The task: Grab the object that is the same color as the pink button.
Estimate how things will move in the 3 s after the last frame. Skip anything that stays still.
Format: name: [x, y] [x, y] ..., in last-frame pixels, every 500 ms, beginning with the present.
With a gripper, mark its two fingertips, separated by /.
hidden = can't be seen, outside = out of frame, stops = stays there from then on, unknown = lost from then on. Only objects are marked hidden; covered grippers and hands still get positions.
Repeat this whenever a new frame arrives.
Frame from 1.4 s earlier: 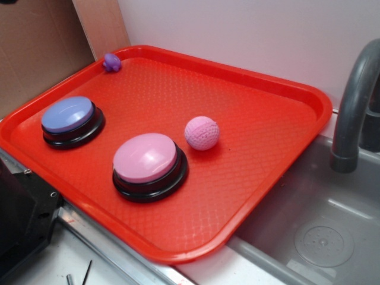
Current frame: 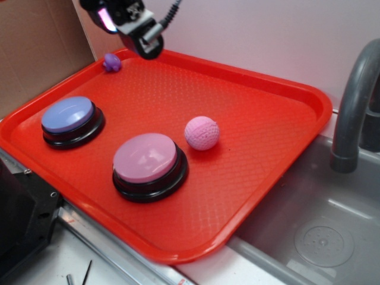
pink dimpled ball: [202, 133] [202, 133] [202, 133] [201, 132] [197, 129] [164, 62] [109, 0]
robot's right gripper: [125, 30]/[154, 47] [166, 69]/[196, 93] [188, 112]/[216, 141] [190, 128]/[218, 160] [188, 129]/[207, 148] [159, 66]/[181, 77] outside

